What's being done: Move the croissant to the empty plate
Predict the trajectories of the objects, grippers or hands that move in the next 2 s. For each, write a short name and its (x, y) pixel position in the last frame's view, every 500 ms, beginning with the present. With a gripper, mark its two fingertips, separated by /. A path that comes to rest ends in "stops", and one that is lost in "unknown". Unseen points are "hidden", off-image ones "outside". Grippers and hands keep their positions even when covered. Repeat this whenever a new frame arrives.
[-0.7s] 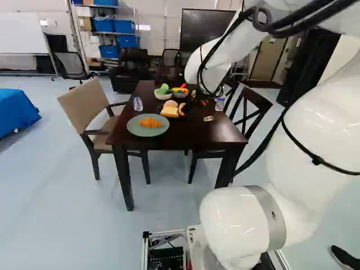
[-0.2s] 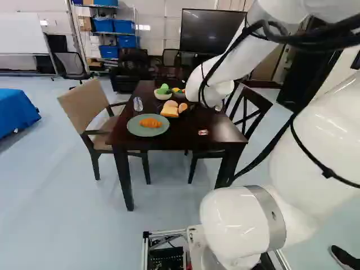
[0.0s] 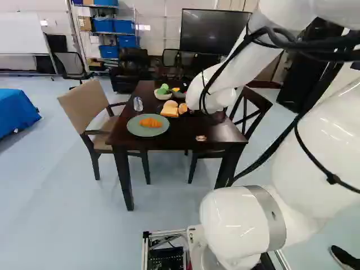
small pinkish wrapped item: (201, 138) (197, 149) (195, 157) (193, 162) (193, 164)
robot's right gripper: (184, 118)/(205, 112) (184, 121)/(206, 116) (185, 122)/(208, 120) (185, 123)/(209, 122) (186, 124)/(210, 124)

